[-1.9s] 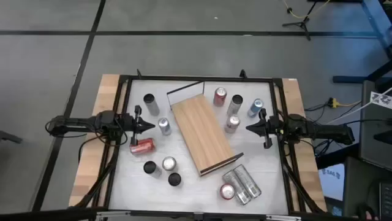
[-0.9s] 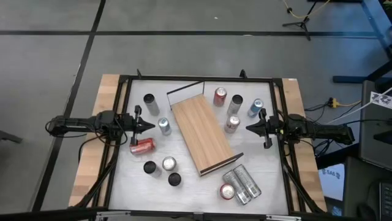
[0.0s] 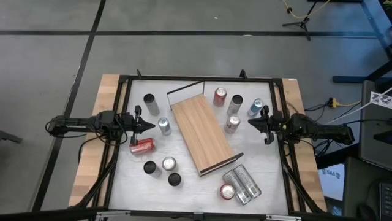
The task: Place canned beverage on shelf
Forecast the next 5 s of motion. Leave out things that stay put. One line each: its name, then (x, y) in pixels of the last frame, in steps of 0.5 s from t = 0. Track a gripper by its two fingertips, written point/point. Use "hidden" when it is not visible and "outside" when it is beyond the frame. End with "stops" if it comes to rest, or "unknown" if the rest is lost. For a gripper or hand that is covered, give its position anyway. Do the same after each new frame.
robot's right gripper: (248, 122)/(248, 121) (252, 124)/(249, 114) (257, 118)/(254, 107) (246, 105)/(251, 93) (232, 87)/(242, 75) (217, 85)/(224, 75) (215, 91)/(222, 82) (216, 93)/(223, 84) (217, 96)/(224, 87) (217, 98)/(224, 90) (218, 98)/(223, 91)

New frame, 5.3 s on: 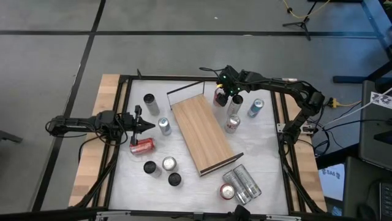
red soda can: (220, 97) (218, 93) (210, 96) (206, 105) (205, 119) (207, 123) stops
robot's right gripper: (218, 98)/(223, 90) (217, 94)/(222, 87) (208, 95)/(213, 88) (205, 107)/(208, 98) (205, 121)/(206, 111) (209, 127)/(209, 116) (209, 128)/(209, 114) (209, 130)/(208, 116) (209, 129)/(208, 115) (209, 129)/(208, 114) (208, 125)/(207, 110)

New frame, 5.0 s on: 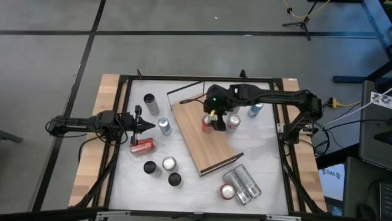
red soda can: (208, 125) (208, 125) (208, 125) (208, 125) (208, 125) (208, 125) (208, 125) (207, 127) (206, 130) (209, 134) (209, 134)
robot's right gripper: (208, 125)/(207, 110) (202, 119)/(206, 107) (206, 113)/(215, 104) (205, 118)/(214, 108) (202, 122)/(212, 112) (202, 125)/(212, 115) (203, 125)/(210, 117) (205, 131)/(206, 120) (208, 137)/(203, 125) (211, 139)/(206, 128) (211, 139)/(206, 128)

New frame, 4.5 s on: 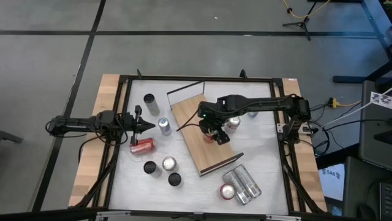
robot's right gripper: (211, 139)/(206, 128) (211, 139)/(206, 128) (212, 140)/(205, 125) (211, 139)/(206, 124) (212, 140)/(207, 125) (205, 132)/(209, 117) (205, 133)/(211, 120) (204, 131)/(212, 118) (205, 133)/(215, 120) (206, 136)/(216, 123) (205, 137)/(215, 124)

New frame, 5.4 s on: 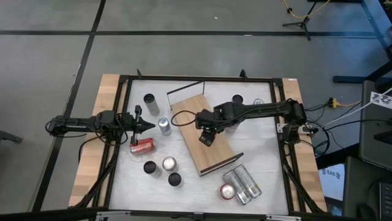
robot's right gripper: (207, 135)/(213, 125) (207, 135)/(211, 126) (210, 139)/(209, 128) (210, 139)/(205, 129) (209, 139)/(204, 130) (209, 139)/(203, 130) (209, 139)/(203, 128) (209, 139)/(203, 127) (207, 138)/(201, 127) (208, 138)/(202, 127) (208, 138)/(201, 122)

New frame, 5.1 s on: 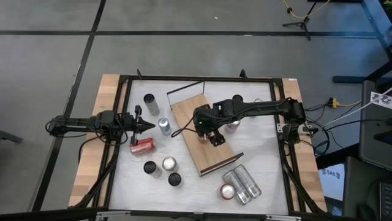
red soda can: (203, 134) (203, 134) (203, 134) (203, 134) (203, 134) (203, 134) (204, 135) (204, 136) (203, 128) (202, 108) (203, 101)
robot's right gripper: (208, 137)/(201, 121) (206, 137)/(204, 121) (202, 137)/(207, 121) (200, 136)/(207, 122) (199, 136)/(208, 123) (200, 137)/(208, 125) (202, 140)/(206, 129) (205, 143)/(205, 131) (204, 133)/(204, 122) (201, 111)/(203, 101) (202, 102)/(204, 93)

